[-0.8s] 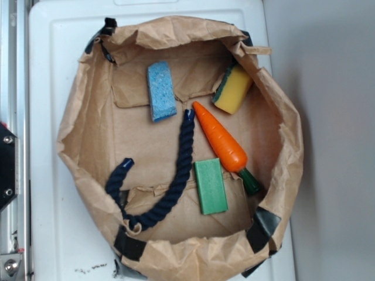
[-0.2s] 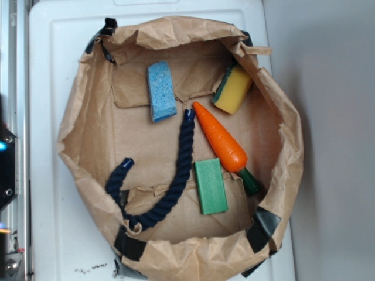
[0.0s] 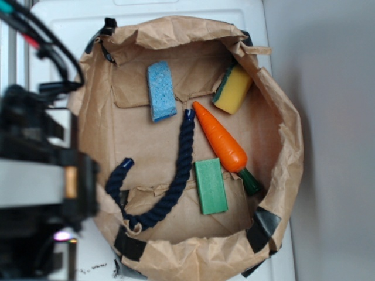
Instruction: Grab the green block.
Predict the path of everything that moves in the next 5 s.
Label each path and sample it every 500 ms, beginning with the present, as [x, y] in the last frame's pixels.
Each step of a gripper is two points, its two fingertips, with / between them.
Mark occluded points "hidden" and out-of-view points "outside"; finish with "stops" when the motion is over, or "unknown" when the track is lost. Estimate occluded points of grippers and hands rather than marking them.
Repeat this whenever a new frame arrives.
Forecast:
orange toy carrot: [226, 149] [226, 149] [226, 149] [226, 149] [226, 149] [226, 149] [226, 149] [226, 149] [229, 147] [232, 142] [232, 137]
robot's right gripper: [67, 165]/[62, 262] [111, 171]/[104, 262] [129, 167]/[113, 255] [188, 152]/[153, 223] [193, 162]/[158, 219] [192, 167]/[155, 217] [210, 175]/[176, 220] [214, 177]/[182, 221] [215, 181]/[181, 223] [226, 184]/[190, 221] [226, 187]/[194, 219]

